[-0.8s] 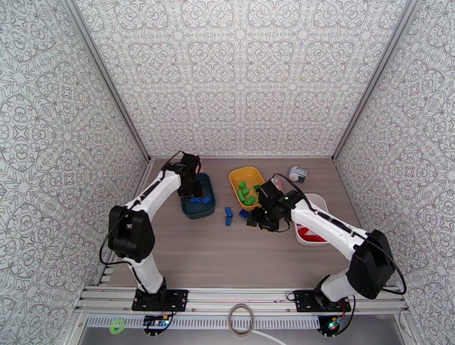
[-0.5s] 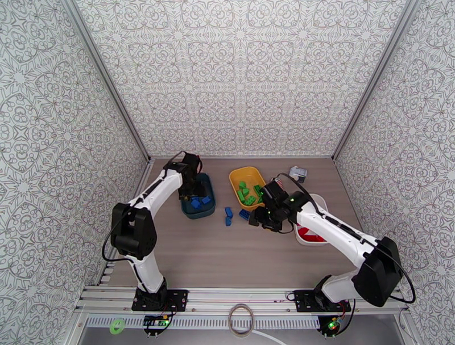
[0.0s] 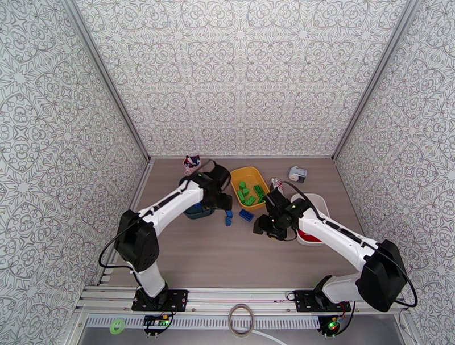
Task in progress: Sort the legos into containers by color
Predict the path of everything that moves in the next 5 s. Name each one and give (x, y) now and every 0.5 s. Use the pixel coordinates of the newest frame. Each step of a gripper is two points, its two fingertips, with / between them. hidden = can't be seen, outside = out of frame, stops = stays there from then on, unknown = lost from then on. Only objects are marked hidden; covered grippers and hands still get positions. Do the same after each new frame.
small blue lego brick: (228, 221) (228, 221) (218, 215) (208, 209) (198, 203) stops
narrow blue lego brick: (229, 212) hidden hidden hidden (229, 212) (229, 212) (229, 212) (229, 213) (230, 214) (227, 207) (202, 201)
left gripper: (215, 209)/(227, 209) (223, 222)/(233, 222) (212, 215)/(222, 215) (202, 208)/(211, 208) (192, 202)/(200, 200) (185, 200)/(199, 195) (180, 209)/(193, 202) (179, 216)/(190, 208) (178, 220)/(189, 211) (177, 223)/(188, 212) (173, 229)/(184, 217)
right gripper: (262, 227)/(272, 237) (269, 230)/(279, 239) (258, 223)/(269, 230) (246, 216)/(259, 221) (234, 209)/(249, 212) (226, 206)/(241, 207) (223, 210)/(238, 210) (223, 212)/(237, 212) (227, 213)/(233, 213) (225, 205)/(231, 206) (201, 197)/(211, 199)

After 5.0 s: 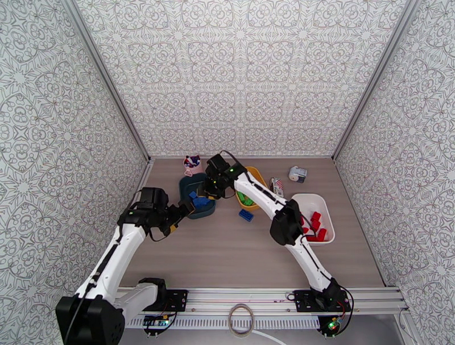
large blue lego brick: (246, 215) (246, 215) (246, 215) hidden hidden hidden hidden hidden (193, 209) stops
left gripper: (173, 229)/(184, 217) (178, 231)/(188, 219) (207, 226)/(218, 217) (239, 222)/(249, 214) (242, 219)/(250, 212) (243, 219)/(249, 212) (237, 217)/(243, 211) (212, 209)/(222, 206) (183, 202)/(198, 202) (172, 206)/(188, 205) (161, 209)/(179, 209)
right gripper: (201, 197)/(211, 199) (207, 198)/(222, 202) (248, 209)/(261, 215) (280, 227)/(290, 236) (287, 232)/(297, 242) (286, 230)/(296, 240) (280, 226)/(290, 235) (269, 219)/(279, 228) (267, 213)/(279, 220) (280, 208)/(295, 213) (293, 203)/(311, 205)

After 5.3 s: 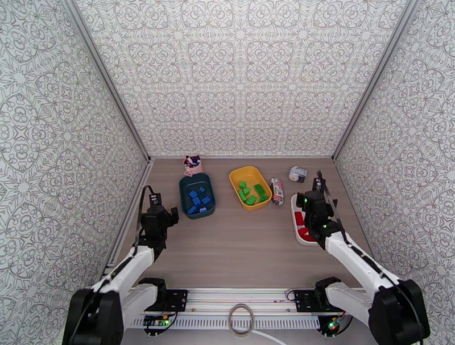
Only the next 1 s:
left gripper: (154, 211)/(173, 211) (152, 206)/(174, 204) (150, 202)/(174, 199)

